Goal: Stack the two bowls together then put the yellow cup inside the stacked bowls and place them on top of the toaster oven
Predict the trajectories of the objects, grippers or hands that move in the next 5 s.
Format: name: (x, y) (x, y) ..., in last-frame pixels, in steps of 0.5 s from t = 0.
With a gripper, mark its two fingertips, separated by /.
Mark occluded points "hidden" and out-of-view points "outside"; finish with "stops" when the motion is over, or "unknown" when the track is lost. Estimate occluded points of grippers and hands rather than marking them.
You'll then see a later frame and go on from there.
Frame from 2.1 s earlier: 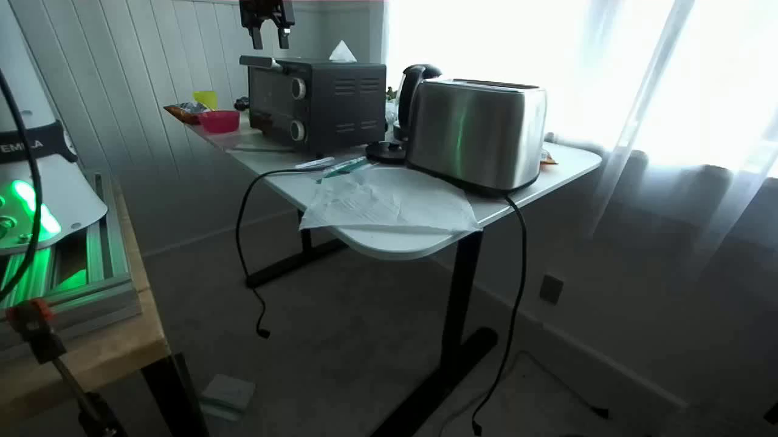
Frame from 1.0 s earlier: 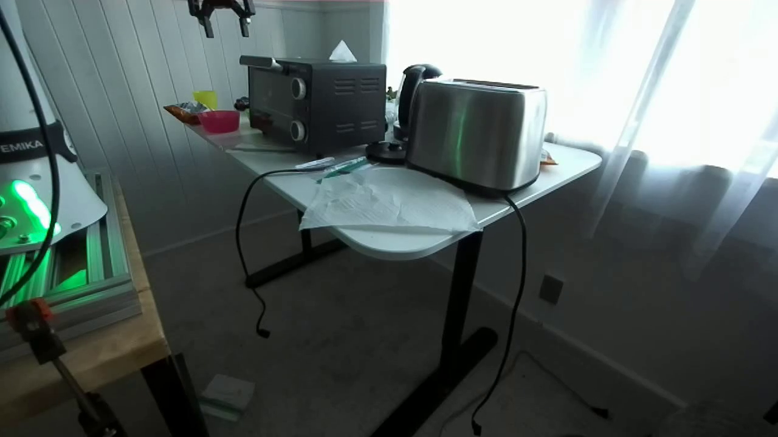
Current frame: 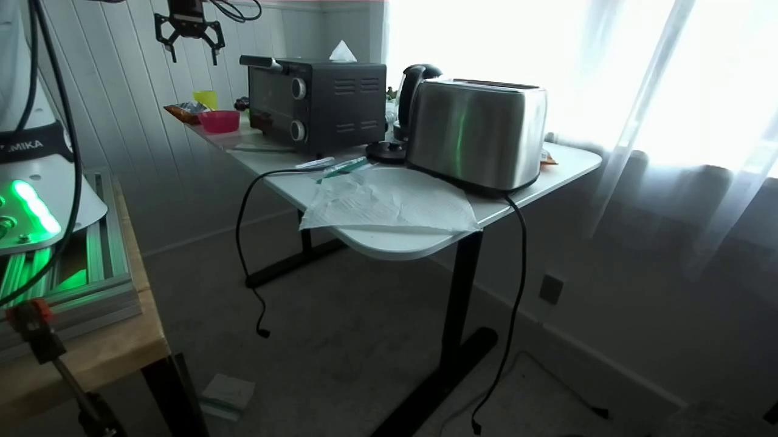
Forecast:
pink bowl: (219, 121) (219, 121) (219, 121) (219, 121) (219, 121) (219, 121) (218, 117) (217, 111) (215, 104) (229, 99) (242, 93)
gripper: (214, 65)/(177, 63) (212, 71)/(176, 68) (200, 82)/(164, 82) (199, 93)/(165, 94) (203, 102)/(169, 103) (206, 111)/(181, 111) (201, 118)/(194, 118) (200, 111)/(199, 111) (195, 93)/(194, 93) (196, 75)/(195, 75) (219, 74)/(218, 74)

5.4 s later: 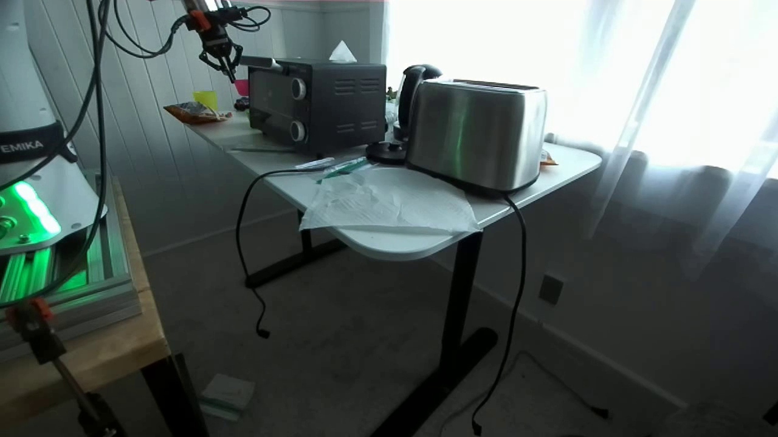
pink bowl: (253, 89) (258, 97) (261, 109) stops
yellow cup: (207, 103) (207, 103) (207, 103) (207, 103) (207, 103) (207, 103) (207, 103) (207, 103) (209, 102) (219, 92) (243, 76)
gripper: (234, 82)/(233, 82) (240, 90)/(239, 91) (247, 86)/(233, 90) (226, 76)/(200, 82) (202, 81)/(177, 85) (197, 87)/(175, 90) (197, 89)/(177, 93) (199, 95)/(187, 98) (200, 96)/(199, 97) (210, 87)/(210, 87) (233, 66)/(232, 66)

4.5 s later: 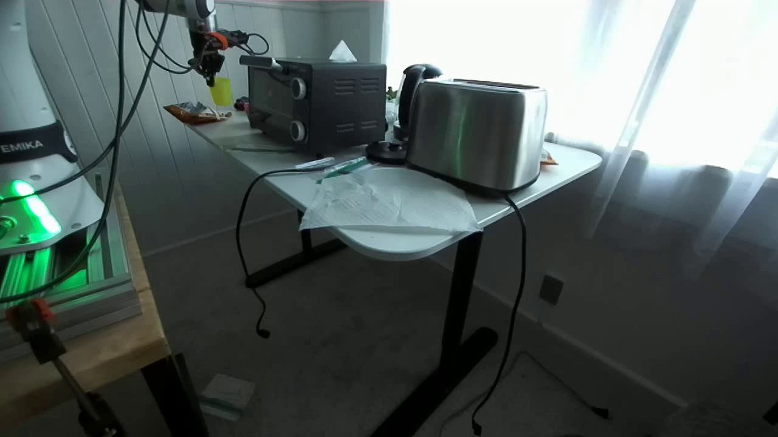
yellow cup: (220, 91) (244, 75) (253, 70) hidden hidden (254, 106) (254, 106) (254, 106) (254, 106) (256, 103) (255, 88)
gripper: (212, 85)/(211, 86) (235, 65)/(234, 66) (247, 70)/(246, 70) (246, 77)/(245, 78) (246, 85)/(244, 85) (254, 95)/(238, 97) (258, 100)/(230, 102) (256, 106)/(230, 108) (250, 111)/(239, 112) (248, 109)/(246, 109) (247, 100)/(245, 100)

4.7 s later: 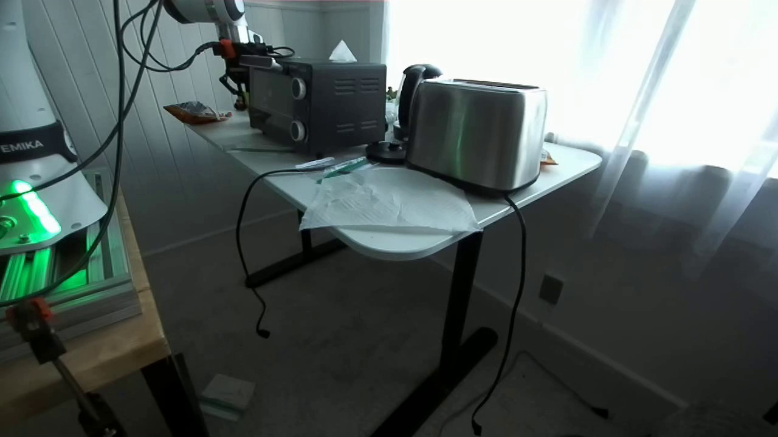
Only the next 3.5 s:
pink bowl: hidden hidden hidden (271, 40) (284, 39) (285, 41) stops
yellow cup: (257, 102) (255, 81) (254, 57) (260, 27) (272, 25) (275, 27) (279, 30) (281, 32)
green bowl: hidden hidden hidden (271, 46) (284, 44) stops
gripper: (249, 108)/(246, 108) (246, 92)/(243, 93) (246, 65)/(243, 66) (252, 33)/(250, 34) (267, 37)/(265, 38) (276, 39)/(268, 41) (275, 15)/(256, 21) outside

